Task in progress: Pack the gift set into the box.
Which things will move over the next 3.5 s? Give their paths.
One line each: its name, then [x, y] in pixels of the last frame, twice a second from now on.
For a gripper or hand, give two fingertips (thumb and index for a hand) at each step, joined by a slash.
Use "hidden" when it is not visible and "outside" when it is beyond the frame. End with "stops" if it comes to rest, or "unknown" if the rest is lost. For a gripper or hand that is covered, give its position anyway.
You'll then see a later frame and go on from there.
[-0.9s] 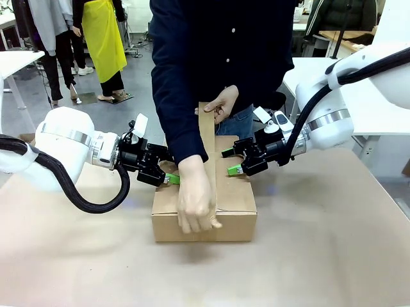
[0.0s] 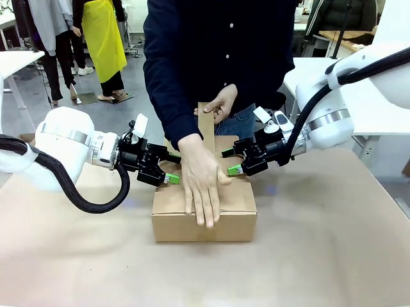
brown packing tape strip: [206, 171] [206, 171] [206, 173] [206, 176] [206, 179] stops
hand on the left: [231, 181]/[217, 221] [225, 148]/[213, 182] [223, 129]/[213, 160] [214, 133]/[206, 157] [206, 137]/[199, 154] [198, 135]/[191, 149] [166, 137]/[161, 152] outside
hand on the right: [204, 110]/[195, 113] [204, 111]/[196, 112] [206, 112]/[203, 117] [209, 117]/[212, 124] [213, 122]/[220, 132] [219, 129]/[230, 139] [234, 136]/[241, 151] [236, 138]/[243, 151]
robot's left gripper: [179, 180]/[181, 160] [179, 180]/[181, 160] [179, 180]/[181, 160] [179, 180]/[181, 160] [179, 180]/[181, 160] [178, 179]/[181, 159] [102, 137]/[112, 115] [57, 136]/[65, 117]
robot's right gripper: [223, 156]/[228, 170] [223, 156]/[228, 170] [223, 156]/[228, 171] [223, 156]/[228, 171] [223, 156]/[228, 171] [223, 155]/[228, 170] [276, 113]/[284, 128] [317, 112]/[322, 127]

